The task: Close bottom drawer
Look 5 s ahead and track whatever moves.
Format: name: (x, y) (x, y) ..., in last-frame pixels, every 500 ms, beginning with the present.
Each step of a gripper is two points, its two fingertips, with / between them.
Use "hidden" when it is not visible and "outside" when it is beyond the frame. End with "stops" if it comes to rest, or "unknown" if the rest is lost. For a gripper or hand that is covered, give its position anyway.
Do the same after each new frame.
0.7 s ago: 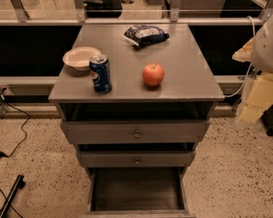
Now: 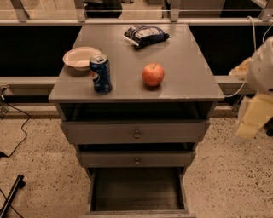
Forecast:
white gripper with yellow fingers: (229, 74)/(237, 141) (222, 90)/(231, 158) (215, 107)/(226, 175) (209, 124)/(222, 191) (205, 143)/(219, 202) (202, 163)/(216, 214) (189, 177)/(200, 216) (163, 201)/(173, 216) (155, 206)/(163, 216) (154, 202)/(161, 216) (153, 199)/(160, 216)

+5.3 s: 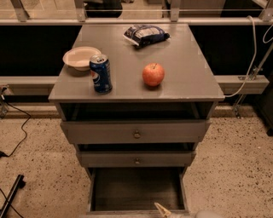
gray wooden drawer with knob: (137, 194) (137, 194) (137, 194) (137, 194) (137, 190) (137, 185) (137, 179) (137, 179) (137, 177) (137, 172) (137, 168)
white gripper with yellow fingers: (155, 203)/(157, 216) (156, 212)/(156, 216) (159, 216)/(159, 216) (157, 216)/(157, 216) (155, 214)/(155, 214) (152, 207)/(152, 209) (150, 201)/(150, 203) (149, 199)/(149, 201) (148, 195)/(148, 198) (150, 189)/(149, 191) (150, 183)/(149, 185)

